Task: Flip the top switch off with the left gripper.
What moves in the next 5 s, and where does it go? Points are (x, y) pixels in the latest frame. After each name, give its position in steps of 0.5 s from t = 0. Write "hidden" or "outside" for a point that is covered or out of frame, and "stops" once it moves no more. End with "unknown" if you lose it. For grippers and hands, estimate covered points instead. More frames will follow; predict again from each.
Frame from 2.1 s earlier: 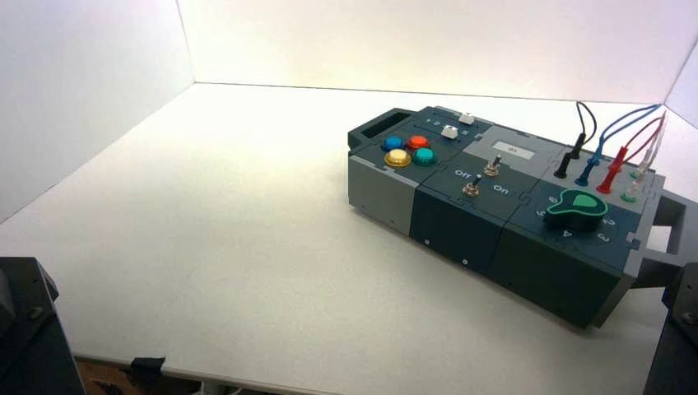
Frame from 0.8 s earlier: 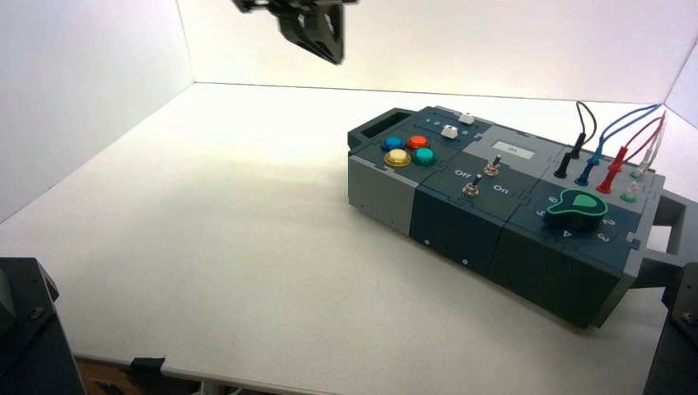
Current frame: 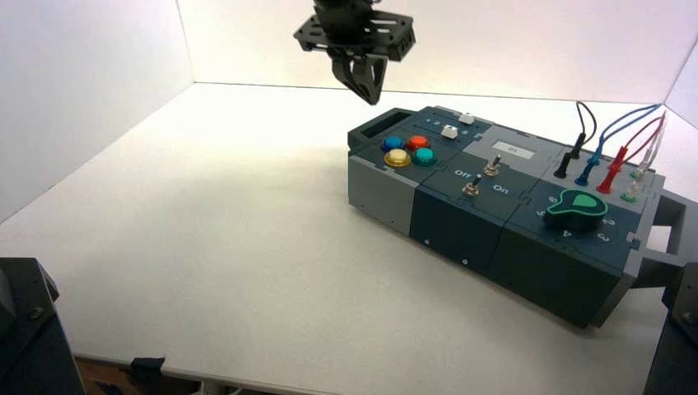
grey control box with handles: (510, 207) (510, 207) (508, 208) (493, 211) (465, 208) (433, 202) (410, 199) (402, 200) stops
metal toggle switch: (493, 167) (493, 167) (491, 167) (476, 170) (449, 169) (419, 166) (397, 164) (392, 165) stops
robot's left gripper: (378, 96) (381, 122) (374, 133) (351, 148) (311, 155) (287, 157) (266, 155) (254, 146) (268, 105) (297, 88) (311, 67)

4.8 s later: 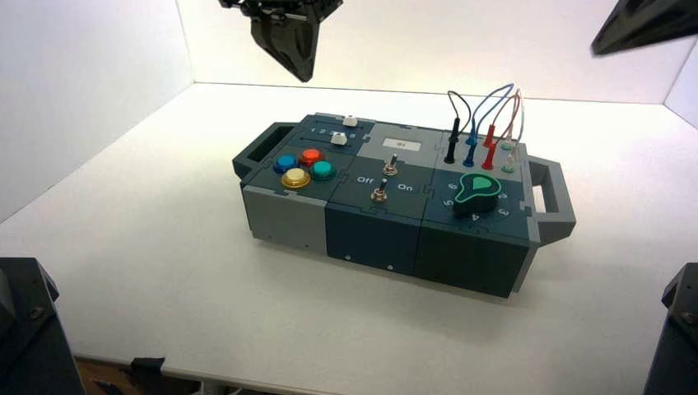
grey control box with handles: (402, 200) (402, 200) (402, 200) (402, 200) (401, 200) (400, 200) (400, 200) (400, 200) (399, 198) (395, 195) (391, 191)
robot's left gripper: (304, 72) (323, 63) (354, 62) (377, 70) (379, 89) (405, 129) (409, 162) (418, 174) (405, 169) (405, 167) (374, 155)
robot's right gripper: outside outside (269, 3) (269, 22) (270, 34) stops

